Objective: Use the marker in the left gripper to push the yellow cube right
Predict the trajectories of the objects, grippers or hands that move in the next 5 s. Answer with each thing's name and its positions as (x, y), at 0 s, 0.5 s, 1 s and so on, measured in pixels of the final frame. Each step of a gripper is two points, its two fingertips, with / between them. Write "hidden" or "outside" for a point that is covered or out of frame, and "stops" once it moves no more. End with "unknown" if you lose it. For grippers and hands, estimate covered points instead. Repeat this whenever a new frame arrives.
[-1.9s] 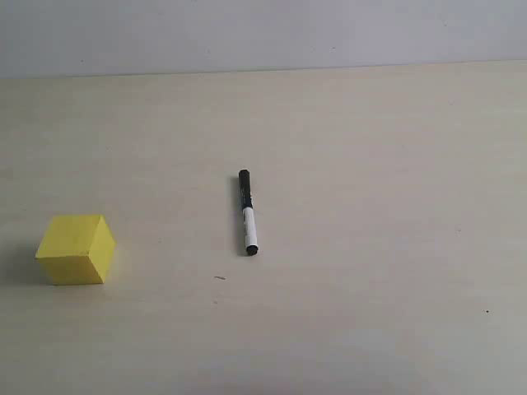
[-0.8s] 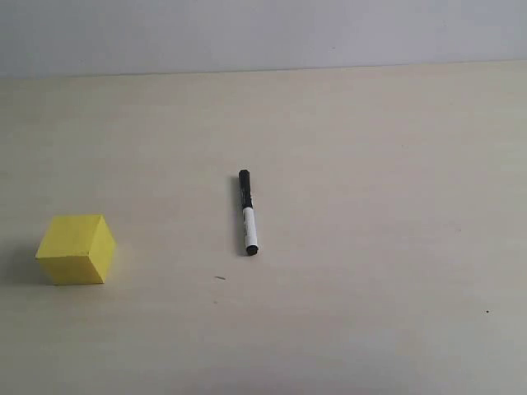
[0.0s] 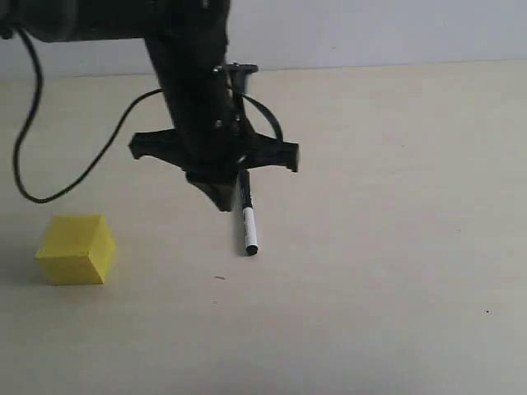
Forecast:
black and white marker: (248, 212) (248, 212) (248, 212) (248, 212) (248, 212) (248, 212) (248, 212) (248, 212) (249, 210) (213, 182) hidden
robot's left gripper: (225, 206)/(226, 206) (244, 213)/(278, 215) (236, 227)/(270, 229) (236, 226)/(269, 227) (237, 225)/(271, 226) (236, 228)/(270, 229) (236, 228)/(270, 229) (235, 233)/(269, 235) (244, 233)/(259, 234) (227, 186)/(243, 190) (2, 180)/(23, 187)

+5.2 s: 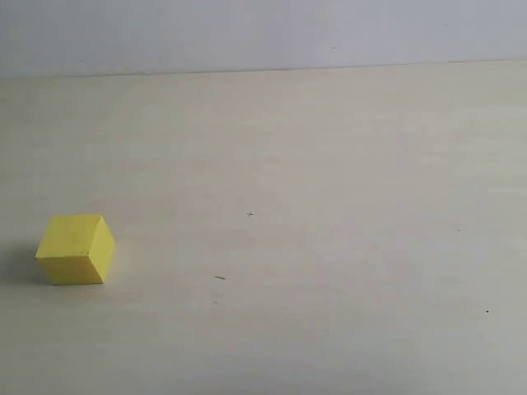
black and white marker: hidden hidden (2, 207) (2, 187) (2, 232) (2, 243) (2, 254) (2, 265) (19, 260) (40, 253) (63, 244)
yellow cube: (76, 249) (76, 249) (76, 249) (76, 249) (76, 249) (76, 249) (76, 249) (76, 249) (99, 247) (122, 244) (159, 241)
robot's left gripper: outside outside outside outside outside outside outside outside (10, 248)/(1, 261) (18, 253)/(13, 266) (39, 239)/(36, 252)

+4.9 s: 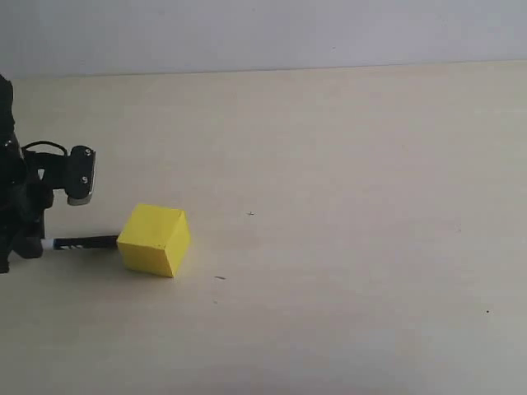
black and white marker: (58, 244) (85, 245) (118, 257) (143, 247) (150, 246) (145, 246) (122, 237) (121, 234) (120, 232) (112, 235) (196, 244)
yellow cube: (154, 240) (178, 245) (205, 246) (229, 243) (243, 242) (250, 243) (250, 243) (250, 243) (250, 243) (250, 243) (282, 243)
robot's left gripper: (37, 242)/(33, 256) (67, 244)/(63, 258) (90, 265)/(88, 278) (83, 265)/(82, 278) (111, 252)/(110, 266) (122, 249)/(121, 264) (105, 235)/(104, 249) (99, 235)/(97, 250) (104, 230)/(102, 245) (96, 233)/(94, 248) (178, 242)/(174, 257)

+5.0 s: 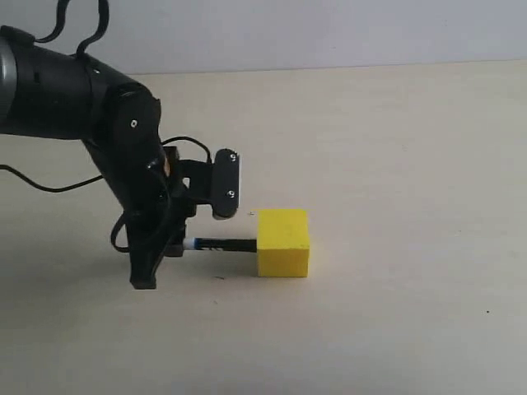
black and white marker: (196, 244) (195, 256) (222, 245) (263, 233) (267, 236) (266, 239) (288, 240) (314, 241) (322, 238) (347, 250) (295, 204)
yellow cube: (282, 243) (289, 243) (325, 239) (348, 238) (352, 239) (379, 240) (395, 240) (408, 240) (424, 242) (435, 243) (436, 244)
robot's left gripper: (178, 242)/(174, 257) (160, 259)/(157, 274) (205, 247)/(205, 262) (242, 235)/(243, 250) (246, 238)/(247, 253) (248, 236)/(249, 252) (292, 246)/(293, 262) (272, 245)/(273, 260) (308, 236)/(309, 252) (328, 251)/(330, 268) (290, 215)/(298, 228)

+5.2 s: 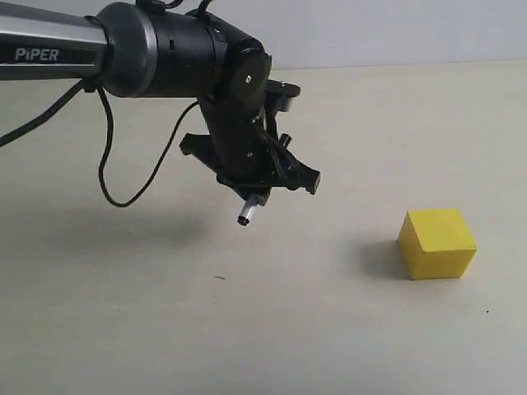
black and white marker: (265, 179) (247, 204) (248, 216) stops
robot's left gripper: (259, 199)/(273, 205) (244, 226)/(259, 225) (243, 236)/(258, 236) (232, 239)/(269, 237) (271, 156)/(272, 157) (157, 116)/(157, 117) (16, 133)/(17, 134) (11, 130)/(12, 130) outside outside outside

